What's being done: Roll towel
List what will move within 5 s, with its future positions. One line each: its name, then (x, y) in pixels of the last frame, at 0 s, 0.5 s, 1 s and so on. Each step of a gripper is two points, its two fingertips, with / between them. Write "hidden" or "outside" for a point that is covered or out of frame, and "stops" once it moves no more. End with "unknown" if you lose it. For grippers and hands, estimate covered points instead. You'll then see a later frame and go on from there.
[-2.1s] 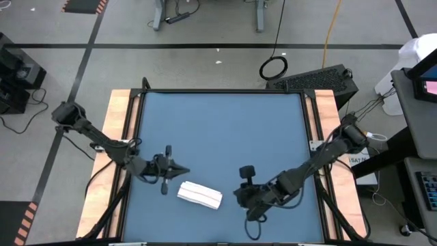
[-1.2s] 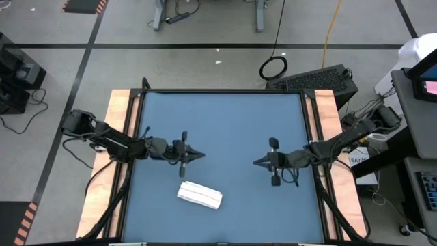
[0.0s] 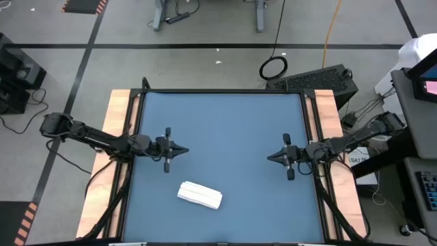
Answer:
robot's left gripper: (189, 151)/(189, 151) (187, 153)/(187, 154) (182, 152)/(182, 152) (178, 150)/(178, 151) (174, 148)/(174, 148) stops
robot's right gripper: (267, 159)/(267, 158) (269, 157)/(268, 156) (269, 154)/(269, 154) (276, 149)/(276, 149) (275, 146)/(275, 146) (273, 145)/(273, 145) (273, 145)/(273, 144) (273, 144)/(273, 144) (274, 148)/(274, 148) stops

